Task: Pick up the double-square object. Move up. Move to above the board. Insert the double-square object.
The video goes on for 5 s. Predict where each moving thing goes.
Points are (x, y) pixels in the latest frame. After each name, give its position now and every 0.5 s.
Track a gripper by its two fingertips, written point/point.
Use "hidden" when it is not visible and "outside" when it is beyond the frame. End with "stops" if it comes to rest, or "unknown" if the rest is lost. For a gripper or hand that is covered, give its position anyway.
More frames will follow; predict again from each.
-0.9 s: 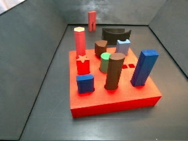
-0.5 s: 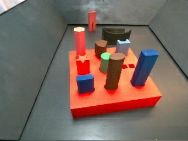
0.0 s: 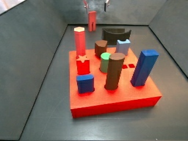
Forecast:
red two-pronged double-square block: (92, 21) (92, 21) (93, 21) (94, 21) (94, 15) (94, 8) (93, 0) hidden hidden hidden hidden
gripper: (105, 12)/(90, 14) (100, 15)/(87, 17) (96, 16)/(90, 17) (97, 15)/(91, 16) (99, 13)/(92, 15) (98, 1)/(91, 2) outside outside outside outside outside

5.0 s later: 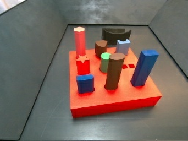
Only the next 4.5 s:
red two-pronged double-square block: hidden hidden hidden (100, 0) (121, 9) (135, 21) (139, 34) (134, 45) (130, 55) (128, 58)
gripper: outside outside outside outside outside (147, 9)/(130, 10) (149, 24)/(134, 25) (143, 36)/(129, 37) (138, 46)/(126, 47) (135, 53)/(124, 54)

